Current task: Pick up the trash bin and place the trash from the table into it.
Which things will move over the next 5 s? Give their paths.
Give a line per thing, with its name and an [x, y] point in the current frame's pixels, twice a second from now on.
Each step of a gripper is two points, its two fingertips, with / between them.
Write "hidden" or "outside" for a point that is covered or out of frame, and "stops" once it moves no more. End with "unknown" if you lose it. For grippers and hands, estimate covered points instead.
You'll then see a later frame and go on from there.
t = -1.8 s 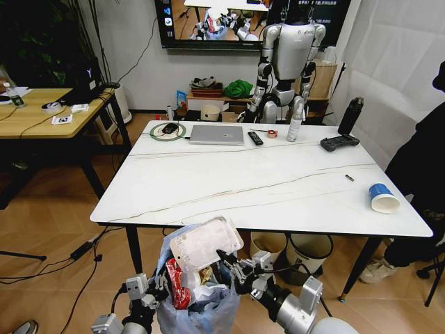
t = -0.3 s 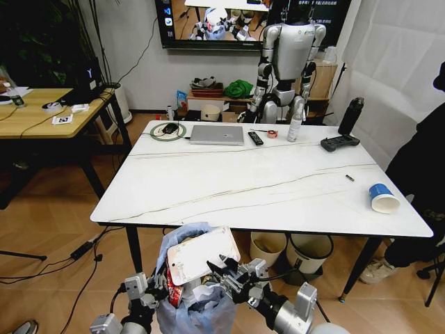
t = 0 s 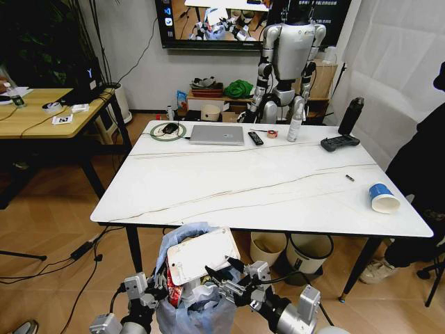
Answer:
trash bin with blue liner: [197, 285] [197, 286] [198, 286] [199, 287] [200, 289] [202, 291] [204, 292] [205, 293] [207, 293] stops
white rectangular food tray: [203, 255] [202, 256] [203, 257] [204, 259] [206, 262] [207, 264] [209, 267] [210, 270] [211, 270] stops
robot's left gripper: [164, 262]/[164, 262] [164, 263]/[164, 263] [164, 263]/[164, 263] [166, 265]/[167, 265] [168, 268]/[168, 268] [169, 272]/[170, 272] [172, 275]/[172, 275] [172, 277]/[172, 277] [174, 277]/[175, 277] stops
robot's right gripper: [227, 260]/[210, 270] [232, 263]/[215, 274] [239, 256]/[222, 265] [256, 242]/[237, 250] [305, 218]/[278, 219] [349, 217]/[319, 213] [344, 232]/[317, 227] [339, 235]/[314, 229] [345, 235]/[320, 228] stops

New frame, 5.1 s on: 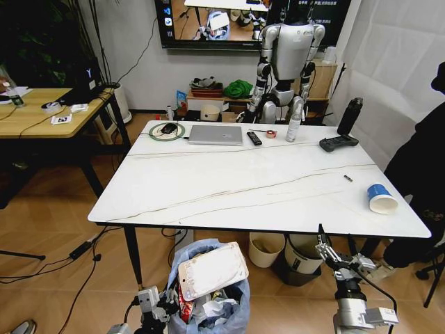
blue and white paper cup: [382, 198] [374, 199] [367, 199] [359, 199] [350, 199] [341, 199] [336, 199] [333, 199] [331, 198] stops
small dark battery: [348, 178] [342, 178] [336, 178] [328, 178] [321, 178] [313, 178] [309, 178] [307, 178] stops
robot's right gripper: [347, 235]/[323, 228] [348, 235]/[323, 228] [349, 235]/[324, 228] [349, 235]/[325, 228] [348, 235]/[323, 227] [348, 234]/[324, 227] [349, 234]/[325, 227] [351, 234]/[327, 227] [349, 227]/[323, 223] [350, 219]/[324, 214] [352, 219]/[326, 214]

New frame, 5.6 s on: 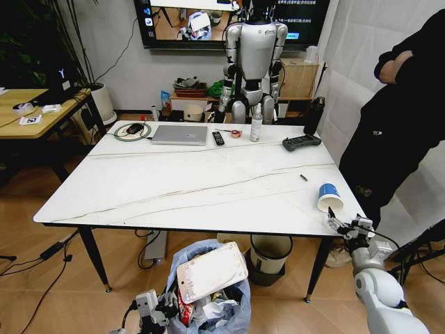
blue and white paper cup: [330, 198] [330, 198] [330, 198] [332, 198] [331, 200] [292, 217] [242, 237] [213, 252] [212, 265] [213, 277] [210, 286]
robot's right gripper: [356, 215]/[331, 210] [354, 206]/[335, 203] [343, 203]/[338, 202] [341, 202]/[341, 202] [342, 206]/[342, 206] [311, 219]/[311, 219] [258, 234]/[258, 234] [227, 245]/[227, 245] [225, 260]/[225, 260] [225, 276]/[225, 276] [226, 280]/[225, 280]

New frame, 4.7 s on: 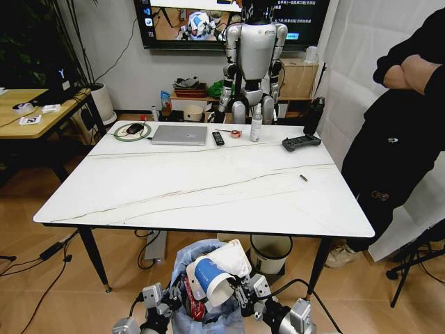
trash bin with blue liner: [209, 294] [211, 293] [210, 293] [209, 294] [209, 293] [207, 293] [205, 292] [204, 292] [202, 292] stops
white rectangular food tray: [218, 269] [218, 265] [218, 265] [217, 265] [217, 263] [214, 262] [212, 261] [211, 261] stops
blue and white paper cup: [213, 282] [208, 289] [204, 292] [201, 295] [200, 297] [197, 298] [195, 298] [194, 298] stops
robot's left gripper: [178, 276]/[179, 276] [179, 275]/[179, 275] [180, 276]/[180, 276] [178, 276]/[178, 276] [177, 275]/[177, 275] [176, 276]/[176, 276] [172, 275]/[172, 275] [171, 274]/[171, 274] [168, 275]/[169, 274] stops
robot's right gripper: [227, 276]/[227, 276] [221, 284]/[221, 284] [219, 284]/[217, 286] [234, 275]/[220, 291] [254, 273]/[232, 298] [262, 261]/[239, 283] [299, 187]/[272, 196] [320, 165]/[296, 165] [318, 170]/[296, 169] [318, 173]/[298, 173] [310, 177]/[291, 177]

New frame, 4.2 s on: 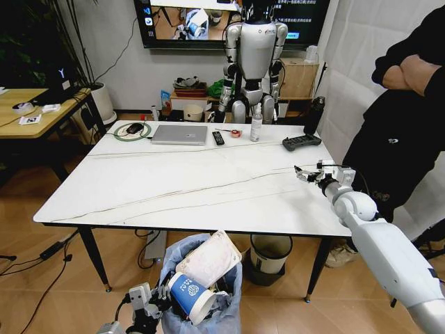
trash bin with blue liner: [202, 292] [201, 291] [200, 291] [199, 291] [199, 291] [200, 291] [201, 291] [204, 292] [207, 292] [209, 292] [211, 292]
white rectangular food tray: [209, 260] [208, 260] [207, 260] [207, 260] [207, 260] [207, 260] [209, 260] [213, 262] [216, 263] [218, 264] [220, 264]
blue and white paper cup: [192, 298] [191, 298] [190, 298] [190, 298] [190, 298] [191, 298] [192, 298] [195, 299] [197, 300] stops
small dark battery: [304, 178] [304, 178] [304, 178] [304, 178] [304, 178] [303, 178] [302, 171] [302, 166] [301, 165] [296, 169] [272, 196]
robot's left gripper: [168, 274]/[168, 274] [167, 275]/[167, 274] [165, 274]/[165, 274] [165, 274]/[166, 274] [166, 274]/[166, 274] [166, 274]/[166, 274] [166, 273]/[166, 273] [171, 273]/[171, 273] [174, 273]/[174, 273] [176, 273]/[176, 273] [178, 274]/[178, 274]
robot's right gripper: [318, 167]/[297, 167] [316, 175]/[296, 175] [309, 179]/[290, 179] [310, 180]/[291, 181] [310, 180]/[295, 181] [307, 180]/[303, 180] [305, 180]/[305, 180] [305, 172]/[305, 172] [309, 169]/[309, 169] [300, 177]/[300, 177] [280, 201]/[280, 201]

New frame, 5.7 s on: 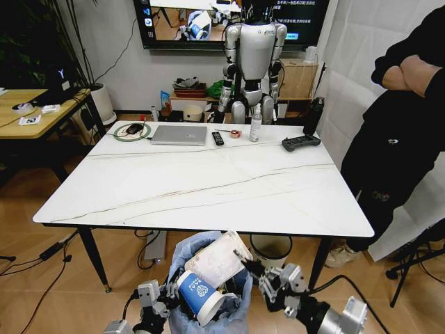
trash bin with blue liner: [210, 290] [210, 290] [209, 290] [209, 290] [209, 291] [208, 291] [202, 291] [193, 291] [187, 292] [187, 295] [187, 296]
white rectangular food tray: [218, 260] [218, 259] [217, 260] [217, 260] [218, 260] [217, 261] [211, 261] [204, 262] [199, 266] [197, 270] [195, 272]
blue and white paper cup: [200, 297] [200, 296] [200, 296] [200, 297] [200, 297] [199, 298] [192, 298] [183, 296] [179, 299] [179, 304] [178, 308]
small dark battery: [239, 255] [227, 271] [222, 271] [222, 279] hidden hidden hidden hidden hidden hidden hidden
robot's left gripper: [177, 271]/[177, 271] [177, 270]/[177, 270] [176, 271]/[176, 271] [176, 271]/[176, 271] [176, 272]/[176, 272] [176, 272]/[176, 272] [169, 271]/[169, 271] [161, 268]/[161, 268] [159, 271]/[159, 271] [159, 280]/[160, 280] [155, 284]/[155, 284]
robot's right gripper: [246, 262]/[246, 262] [233, 279]/[233, 279] [228, 278]/[228, 279] [233, 277]/[228, 281] [241, 273]/[224, 289] [252, 258]/[228, 278] [322, 217]/[292, 222] [352, 228]/[322, 230] [353, 251]/[323, 253] [351, 260]/[323, 261] [352, 260]/[324, 261]

